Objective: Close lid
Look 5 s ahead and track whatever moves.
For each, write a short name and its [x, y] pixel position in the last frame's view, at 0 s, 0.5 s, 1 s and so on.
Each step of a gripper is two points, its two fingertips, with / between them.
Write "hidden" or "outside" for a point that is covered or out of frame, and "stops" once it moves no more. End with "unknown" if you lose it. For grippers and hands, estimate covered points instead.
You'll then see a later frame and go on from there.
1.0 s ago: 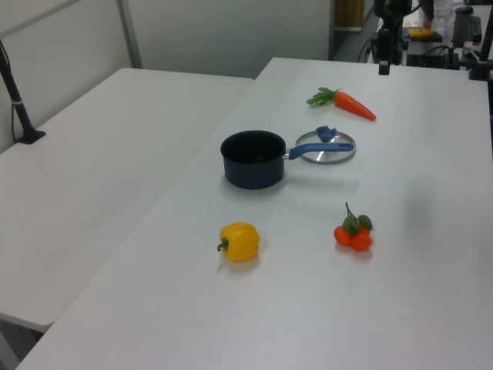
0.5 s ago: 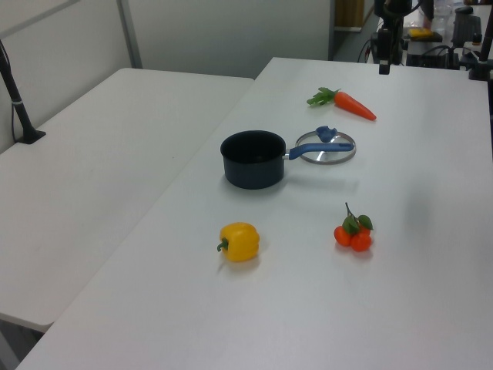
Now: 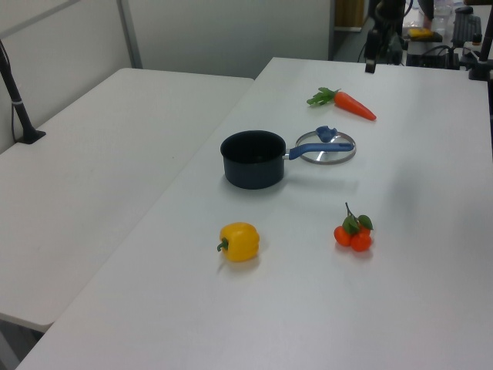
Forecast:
glass lid with blue knob: [326, 146] [326, 146] [326, 146] [326, 146] [326, 146] [326, 146] [326, 146] [324, 146] [323, 143] [319, 124] [299, 105]
gripper: [380, 58]/[369, 74] [369, 93]/[357, 109] [351, 115]/[339, 129] [341, 126]/[329, 140] [336, 128]/[326, 140] [334, 129]/[324, 140] [331, 129]/[320, 139] [331, 131]/[320, 140] [330, 131]/[320, 139] [325, 110]/[314, 117] [304, 90]/[294, 98]

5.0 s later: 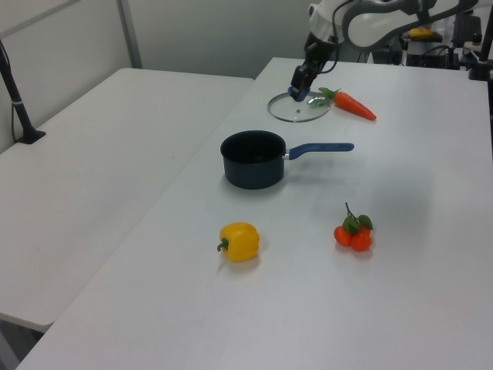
glass lid with blue knob: [299, 105] [274, 120] [260, 133] [258, 140] [254, 140] [251, 139] [251, 141] [254, 143] stops
gripper: [304, 90]/[294, 98] [279, 105]/[270, 113] [265, 116]/[256, 125] [263, 123]/[255, 132] [261, 125]/[253, 135] [255, 122]/[246, 132] [256, 125]/[248, 134] [259, 127]/[251, 136] [260, 127]/[251, 137] [263, 120]/[250, 135] [283, 101]/[271, 116]

